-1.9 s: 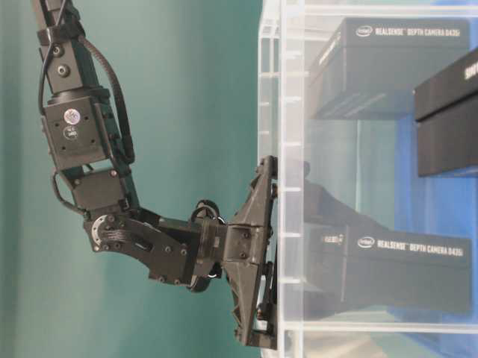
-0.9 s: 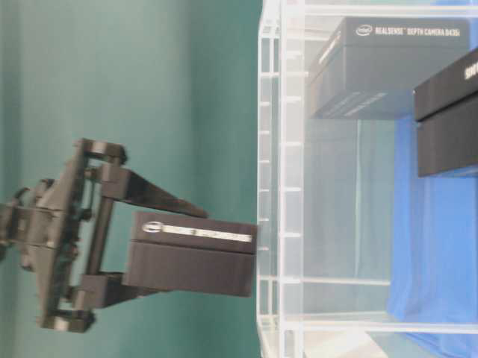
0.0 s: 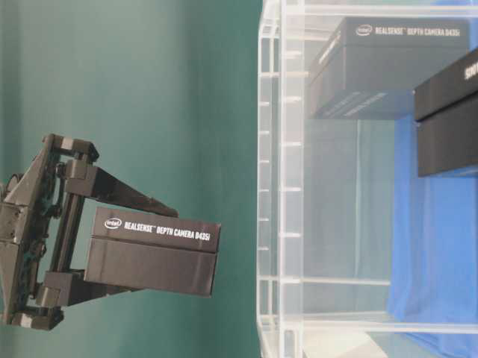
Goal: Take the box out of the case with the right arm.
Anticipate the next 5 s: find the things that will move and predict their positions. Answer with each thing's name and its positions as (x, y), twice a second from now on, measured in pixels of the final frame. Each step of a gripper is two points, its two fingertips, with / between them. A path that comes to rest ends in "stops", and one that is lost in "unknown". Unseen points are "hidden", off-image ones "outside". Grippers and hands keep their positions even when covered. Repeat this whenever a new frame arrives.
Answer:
black RealSense camera box: (153, 251) (153, 249) (154, 248) (155, 247) (155, 246) (152, 253) (120, 285) (78, 302) (76, 301) (105, 303) (245, 310)
robot's right gripper: (152, 279)/(165, 215) (152, 279)/(165, 215) (152, 279)/(165, 215) (152, 278)/(165, 214) (152, 278)/(165, 214) (151, 283)/(163, 217) (127, 324)/(146, 238) (88, 352)/(118, 228) (88, 350)/(117, 230) (99, 351)/(127, 230) outside/(248, 264)

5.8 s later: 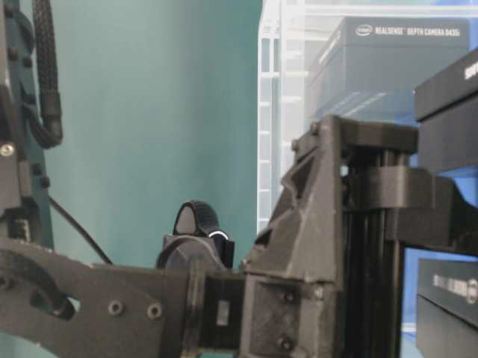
black RealSense camera box: (469, 321) (469, 322) (469, 323) (468, 328) (467, 330) (467, 330) (467, 330) (467, 329) stops
robot's right gripper: outside outside outside outside outside/(259, 243) outside/(203, 231) (183, 297)/(195, 156) (133, 56)/outside outside outside outside

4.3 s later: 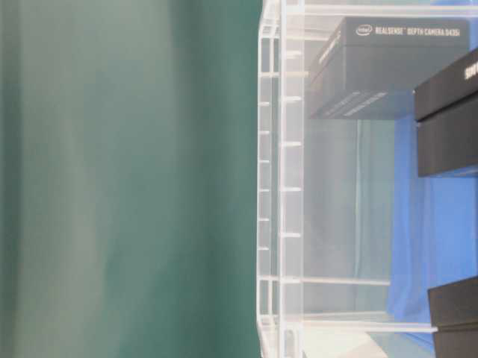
robot's right gripper: outside outside outside outside outside (197, 38)/outside (202, 124)/(213, 44) stops

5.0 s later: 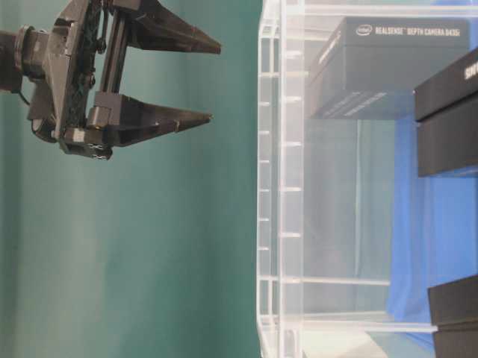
black RealSense camera box: (385, 70) (385, 70) (385, 70) (386, 73) (386, 76) (386, 76) (386, 72) (386, 69) (303, 65) (195, 64) (178, 61)
robot's right gripper: (202, 124)/(212, 44) (202, 124)/(213, 44) (234, 108)/(240, 27) (288, 112)/(298, 30) (336, 123)/(343, 41) (339, 124)/(346, 44) (341, 109)/(345, 48) (338, 107)/(341, 46) (252, 101)/(255, 41) (151, 100)/(156, 41) (141, 97)/(146, 38)

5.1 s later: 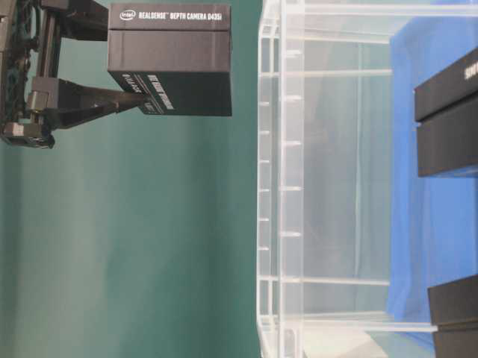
black RealSense camera box: (175, 60) (175, 60) (175, 60) (175, 60) (173, 54) (163, 22) (155, 0) (185, 0) (272, 0) hidden hidden
robot's right gripper: (141, 97)/(146, 38) (141, 98)/(145, 38) (141, 98)/(145, 38) (141, 98)/(145, 38) (139, 96)/(143, 36) (123, 62)/outside outside outside outside outside outside

